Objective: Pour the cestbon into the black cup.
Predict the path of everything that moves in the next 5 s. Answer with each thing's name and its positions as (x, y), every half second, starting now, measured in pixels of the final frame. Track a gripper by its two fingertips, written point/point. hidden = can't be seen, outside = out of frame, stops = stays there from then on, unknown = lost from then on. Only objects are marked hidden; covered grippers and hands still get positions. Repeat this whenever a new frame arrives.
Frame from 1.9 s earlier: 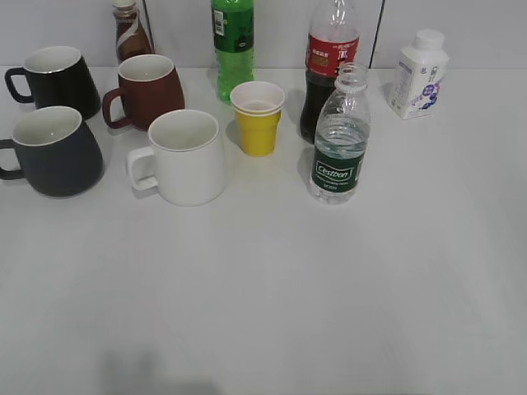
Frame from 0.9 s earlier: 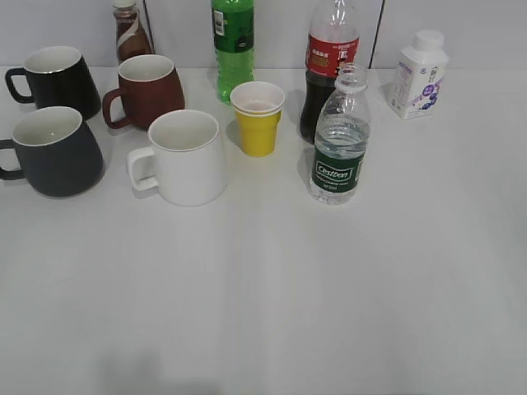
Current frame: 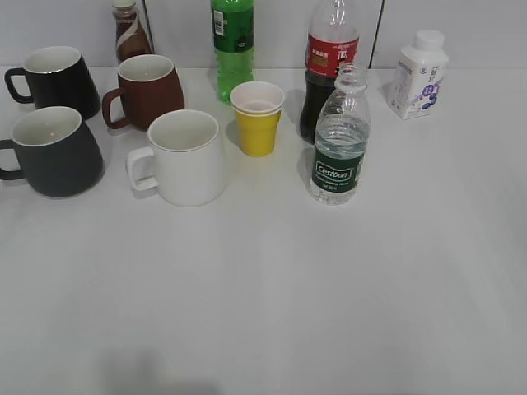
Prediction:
dark gray mug: (54, 151) (54, 151) (54, 151) (54, 151) (54, 148) (51, 137) (45, 117) (40, 98) (40, 89) (104, 109) (175, 158)
Cestbon water bottle: (340, 137) (340, 137) (340, 137) (340, 137) (340, 137) (340, 137) (340, 137) (340, 137) (342, 137) (341, 129) (306, 65)
robot's left gripper: outside outside outside/(2, 171) outside outside/(14, 155) (5, 141)/(8, 141) outside outside outside (64, 70)/(67, 72) (142, 106)/(144, 108)
robot's right gripper: outside outside outside outside outside outside outside (399, 145)/(449, 127) (329, 159)/(383, 147) (318, 141)/(354, 129) (295, 82)/(318, 37)

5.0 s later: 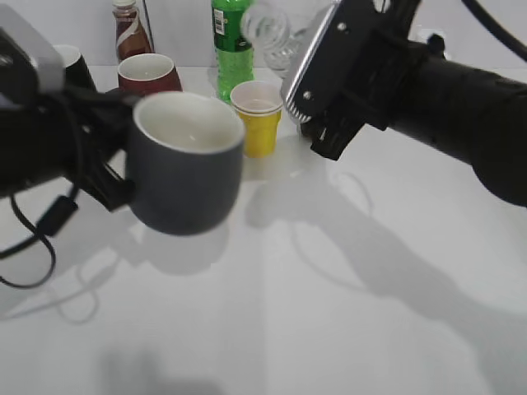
dark gray mug: (181, 162) (203, 179) (201, 180) (200, 181) (198, 177) (169, 132) (43, 74) (55, 111) (67, 148) (71, 160) (71, 160)
Cestbon water bottle: (303, 60) (299, 59) (291, 41) (287, 35) (286, 34) (307, 27) (390, 73) (392, 80) (393, 87) (376, 122) (368, 147)
robot's left gripper: (148, 110)/(151, 112) (173, 123)/(175, 126) (169, 127)/(172, 130) (169, 129)/(171, 131) (169, 127)/(171, 129) (133, 85)/(135, 86) outside (28, 143)/(31, 143) (24, 153)/(41, 156) (7, 166)/(27, 169) outside
robot's right gripper: (293, 79)/(316, 33) (294, 73)/(299, 22) (285, 45)/outside (282, 45)/outside (275, 57)/(280, 2) (281, 45)/(318, 11) (358, 93)/(396, 79) (359, 110)/(397, 96) (359, 110)/(397, 96) (345, 138)/(380, 126) (336, 161)/(378, 148)

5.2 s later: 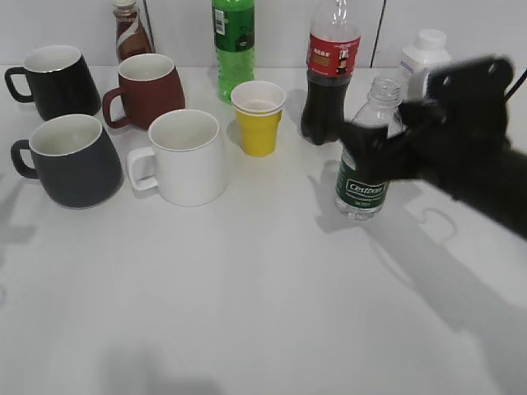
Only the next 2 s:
robot's right gripper: (341, 127)/(392, 110) (476, 106)/outside outside stops

